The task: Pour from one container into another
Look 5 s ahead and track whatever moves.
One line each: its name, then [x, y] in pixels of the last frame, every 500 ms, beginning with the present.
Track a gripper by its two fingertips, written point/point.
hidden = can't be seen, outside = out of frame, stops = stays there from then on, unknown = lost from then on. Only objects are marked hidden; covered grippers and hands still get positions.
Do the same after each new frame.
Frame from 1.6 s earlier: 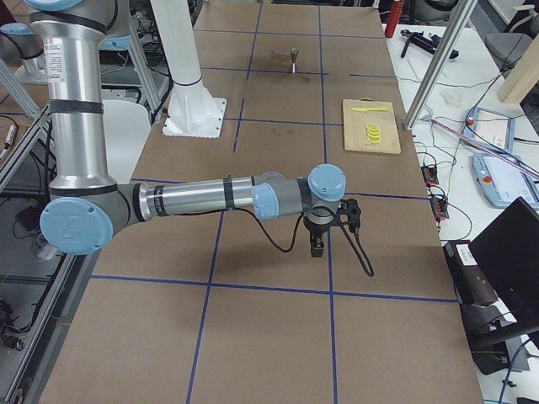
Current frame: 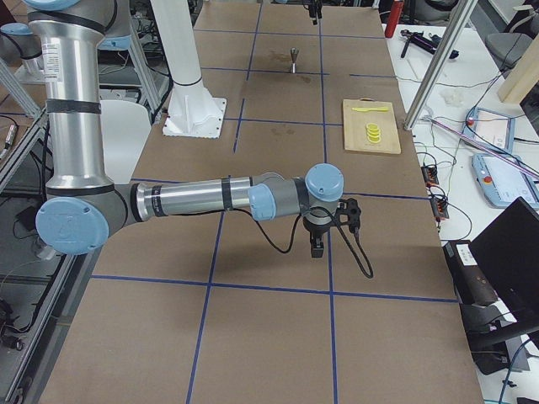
robot's left gripper: [320, 20]/[316, 26] [312, 35]/[307, 41] [304, 31]/[301, 39] [293, 40]/[291, 48] [289, 48]/[288, 55] [289, 58]/[288, 66] [291, 63]/[290, 70] [295, 57]/[295, 65] stops

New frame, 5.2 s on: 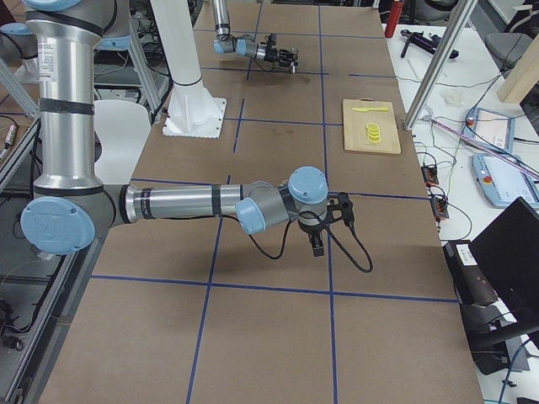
robot's right gripper: [311, 223]/[317, 250] [311, 223]/[317, 251] [311, 224]/[317, 251] [311, 225]/[316, 252] [310, 226]/[316, 254] [312, 224]/[318, 251] [313, 202]/[321, 227] [308, 181]/[316, 204] [293, 171]/[299, 193] [285, 169]/[289, 189] [275, 167]/[278, 184]

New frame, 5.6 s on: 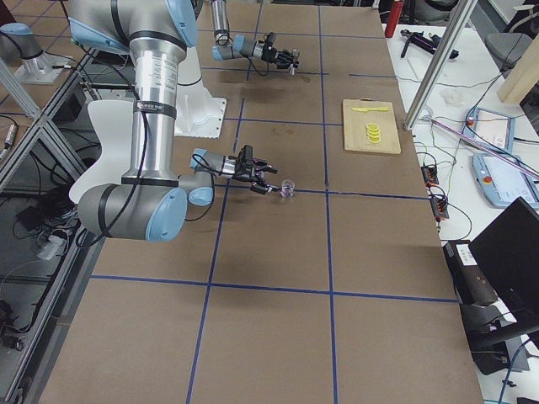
metal jigger: [294, 62] [294, 62] [294, 62] [294, 62] [294, 62] [294, 62] [294, 62] [294, 63] [293, 65] [293, 66] [292, 73]
small clear glass cup: [287, 189] [287, 189] [287, 189] [287, 189] [287, 189] [287, 189] [287, 189] [289, 184] [292, 175] [295, 167] [293, 150]
robot's left gripper: [299, 66]/[298, 68] [299, 66]/[298, 69] [299, 66]/[298, 69] [299, 66]/[298, 69] [299, 66]/[298, 69] [299, 66]/[298, 69] [299, 66]/[298, 69] [299, 66]/[298, 69] [299, 67]/[298, 69] [298, 69]/[297, 72] [296, 81]/[294, 83]
robot's right gripper: [278, 172]/[278, 189] [279, 176]/[279, 192] [282, 179]/[282, 195] [286, 183]/[285, 198] [286, 185]/[286, 200] [287, 185]/[287, 200] [288, 186]/[288, 199] [290, 187]/[289, 199] [293, 187]/[293, 196] [297, 169]/[297, 177] [297, 143]/[299, 150]

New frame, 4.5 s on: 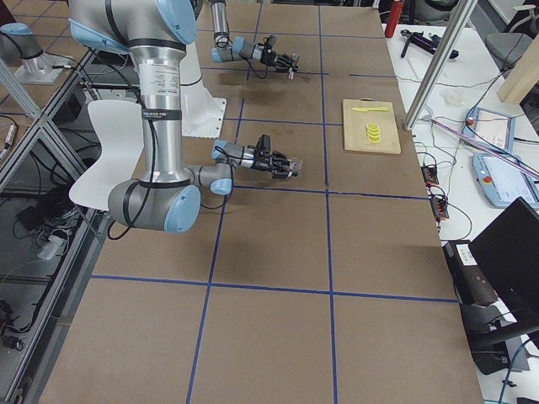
metal jigger: [293, 66] [292, 73] [291, 80] [290, 85] [289, 86] [288, 88] [287, 90] [287, 94] [286, 96] [285, 98] [285, 100]
small clear glass cup: [295, 167] [293, 149] [292, 132] [291, 121] [290, 117] [289, 110] [287, 95] [287, 88] [287, 84] [288, 83] [290, 81]
robot's left gripper: [298, 69]/[297, 72] [295, 81]/[294, 83] [296, 88]/[294, 91] [296, 90]/[294, 92] [296, 90]/[294, 92] [293, 93]/[291, 96] [292, 95]/[289, 98] [292, 100]/[289, 102] [291, 101]/[289, 103] [291, 102]/[288, 104] [289, 105]/[287, 107]
robot's right gripper: [297, 168]/[297, 176] [297, 142]/[299, 149] [293, 125]/[296, 131] [292, 123]/[295, 130] [292, 120]/[295, 127] [291, 112]/[294, 119] [288, 97]/[292, 103] [287, 87]/[291, 93] [286, 87]/[291, 91] [287, 85]/[292, 88] [290, 83]/[295, 86]

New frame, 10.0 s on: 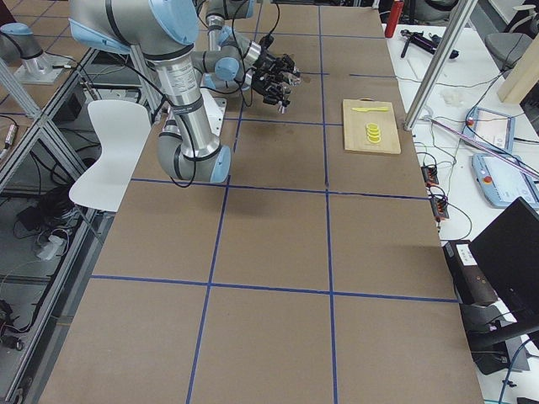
metal jigger: [285, 100] [285, 100] [285, 100] [285, 98] [288, 90] [294, 72] [299, 55] [298, 54] [297, 53] stops
small clear glass cup: [294, 77] [294, 78] [295, 78] [295, 78] [296, 81] [295, 94] [295, 105] stops
robot's left gripper: [289, 105]/[287, 107] [289, 105]/[287, 107] [289, 105]/[287, 107] [290, 104]/[287, 106] [294, 91]/[292, 93] [300, 72]/[298, 74] [304, 59]/[302, 61] [303, 57]/[301, 59] [300, 59]/[299, 61] [302, 54]/[300, 56] [300, 54]/[299, 56]
robot's right gripper: [293, 84]/[300, 77] [294, 84]/[300, 76] [294, 83]/[301, 76] [294, 83]/[301, 78] [295, 89]/[300, 89] [295, 102]/[299, 104] [295, 109]/[299, 111] stops

